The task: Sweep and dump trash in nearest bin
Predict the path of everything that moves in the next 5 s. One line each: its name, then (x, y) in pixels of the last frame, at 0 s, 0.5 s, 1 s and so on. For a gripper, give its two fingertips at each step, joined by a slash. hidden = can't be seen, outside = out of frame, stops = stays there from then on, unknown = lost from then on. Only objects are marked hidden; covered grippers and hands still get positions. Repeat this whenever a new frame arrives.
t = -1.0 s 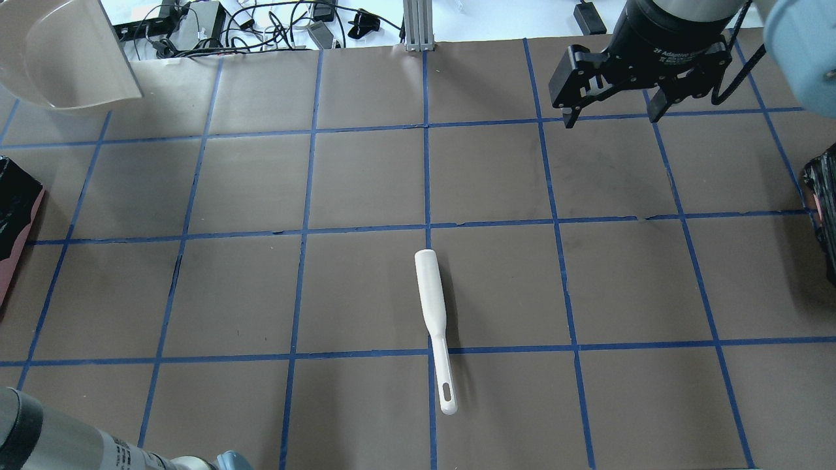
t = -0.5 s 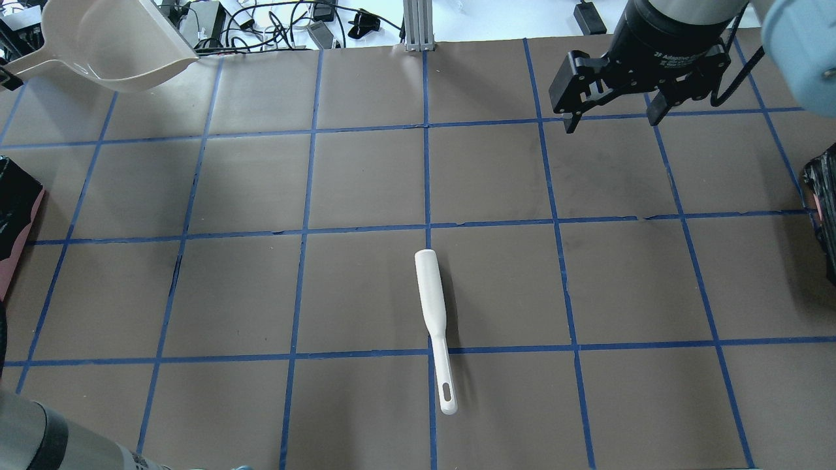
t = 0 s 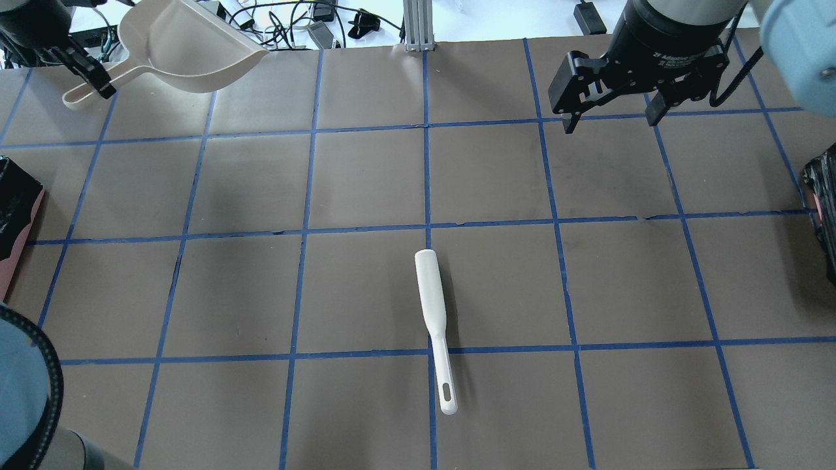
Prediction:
white dustpan: (180, 47) (264, 73) (330, 96) (382, 109) (418, 117) (422, 130) (425, 138) (428, 142) (431, 146) (435, 149) (436, 152)
robot's left gripper: (102, 84)/(115, 94) (202, 107)/(216, 114) (279, 134)/(295, 139) (344, 146)/(360, 149) (390, 155)/(407, 156) (401, 171)/(418, 172) (411, 177)/(428, 178) (416, 183)/(433, 183) (418, 186)/(435, 186) stops

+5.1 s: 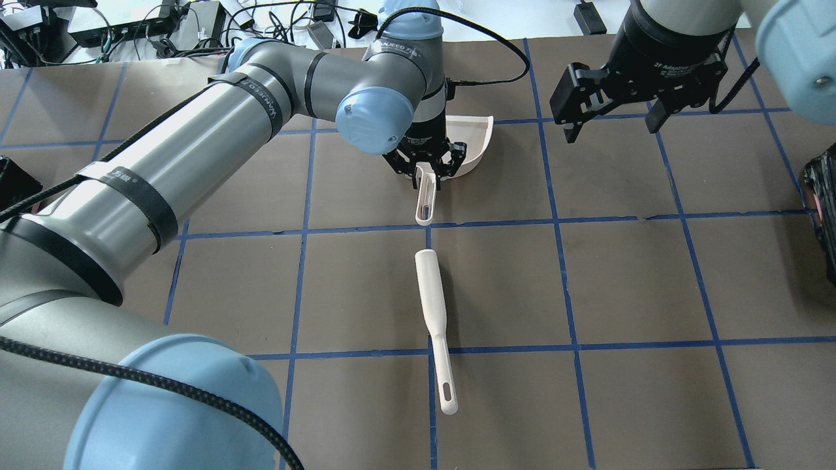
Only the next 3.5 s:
robot's left gripper: (420, 187)/(440, 188) (407, 178)/(452, 181) (342, 147)/(391, 156) (285, 124)/(339, 131) (220, 116)/(281, 118) (181, 124)/(243, 116) (186, 137)/(252, 128) (201, 145)/(268, 141)

